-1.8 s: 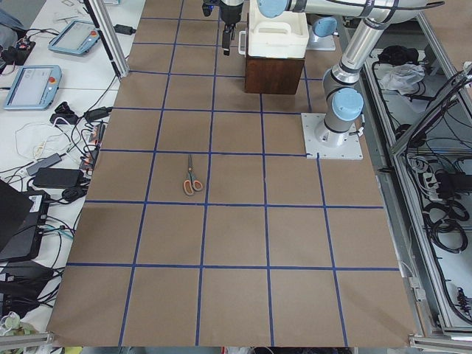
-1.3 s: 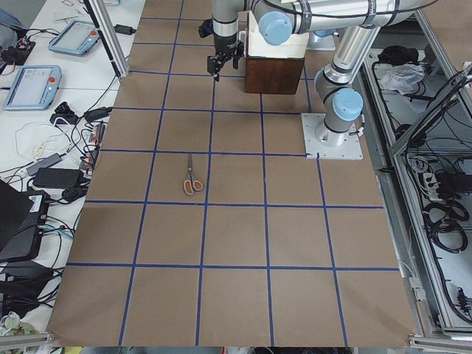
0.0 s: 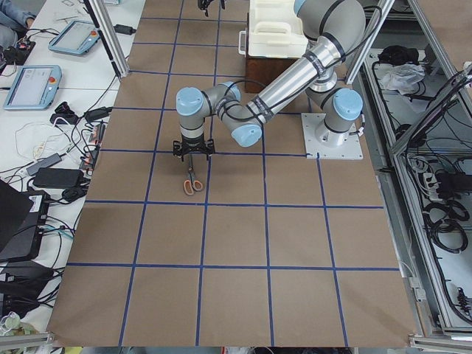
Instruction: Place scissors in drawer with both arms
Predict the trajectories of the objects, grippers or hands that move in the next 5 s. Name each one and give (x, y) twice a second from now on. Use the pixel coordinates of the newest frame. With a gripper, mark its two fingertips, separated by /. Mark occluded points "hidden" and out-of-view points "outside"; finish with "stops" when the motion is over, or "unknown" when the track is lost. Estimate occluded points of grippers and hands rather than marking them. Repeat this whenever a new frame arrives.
robot's left gripper: (184, 160)/(207, 158) (185, 169)/(206, 168) (180, 173)/(201, 172) (179, 172)/(199, 170) (180, 173)/(199, 172) (182, 175)/(200, 173) (183, 175)/(199, 173) (184, 176)/(197, 175) (186, 176)/(194, 175) (185, 175)/(193, 174) (183, 169)/(191, 169)
robot's right gripper: (208, 17)/(223, 9) (209, 28)/(225, 21) (210, 33)/(227, 27) (212, 40)/(229, 34) (215, 43)/(231, 37) (221, 45)/(237, 39) (227, 46)/(243, 38) (229, 49)/(244, 41) (229, 50)/(244, 42) stops

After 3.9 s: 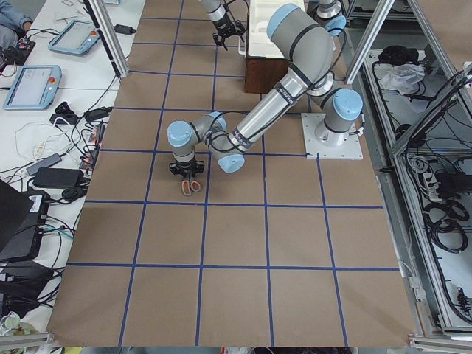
orange-handled scissors: (190, 178) (189, 176) (187, 173) (187, 166) (191, 144) (195, 121) (198, 102) stops
wooden drawer with white handle: (263, 47) (263, 47) (263, 47) (263, 47) (262, 47) (260, 47) (258, 47) (253, 47) (249, 47) (244, 47) (241, 47)
robot's left gripper: (186, 176)/(194, 175) (186, 175)/(193, 175) (183, 171)/(191, 171) (180, 159)/(188, 159) (186, 142)/(195, 142) (195, 117)/(204, 118) (196, 99)/(204, 100) stops
robot's right gripper: (229, 50)/(244, 42) (230, 51)/(244, 43) (230, 53)/(245, 45) (230, 54)/(245, 46) (228, 55)/(243, 47) (222, 54)/(237, 47) (216, 54)/(232, 47) (211, 52)/(227, 46) (208, 53)/(224, 47) (205, 53)/(221, 47) (202, 54)/(218, 48)

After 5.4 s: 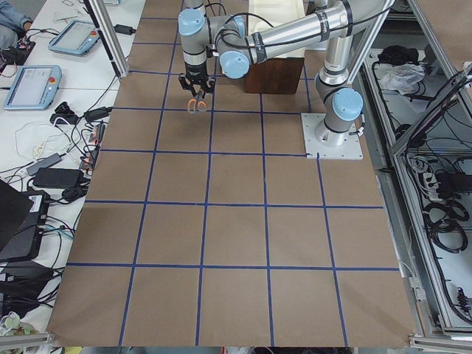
orange-handled scissors: (198, 99) (198, 99) (198, 99) (198, 99) (198, 99) (198, 99) (198, 97) (203, 84) (208, 71) (213, 58) (222, 47)
wooden drawer with white handle: (238, 47) (236, 47) (233, 47) (231, 47) (230, 47) stops
robot's left gripper: (196, 97)/(204, 98) (196, 97)/(204, 98) (196, 97)/(204, 98) (196, 97)/(204, 98) (196, 97)/(204, 99) (196, 97)/(204, 99) (196, 97)/(204, 98) (196, 89)/(204, 90) (199, 78)/(207, 79) (209, 58)/(217, 58) (219, 45)/(227, 45)
robot's right gripper: (201, 52)/(217, 47) (199, 51)/(215, 46) (197, 50)/(213, 45) (195, 50)/(211, 45) (194, 50)/(210, 45) (191, 50)/(208, 45) (191, 50)/(207, 45) (190, 49)/(207, 44) (190, 34)/(207, 29) (192, 10)/(206, 2) outside

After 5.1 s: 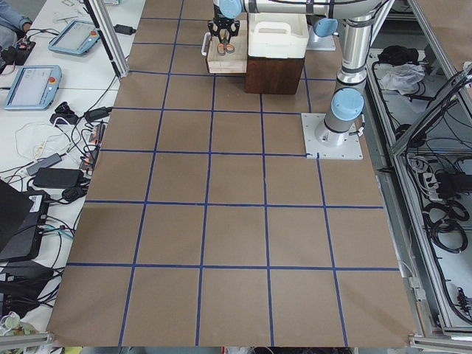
orange-handled scissors: (225, 44) (228, 45) (230, 46) (233, 47) (234, 49) stops
robot's left gripper: (221, 44)/(228, 44) (225, 41)/(232, 41) (228, 44)/(234, 44) (230, 47)/(236, 47) (231, 49)/(238, 49) (230, 49)/(238, 49) (227, 45)/(239, 45) (218, 34)/(229, 34) (215, 35)/(227, 30) (219, 46)/(227, 34) (225, 52)/(228, 37)

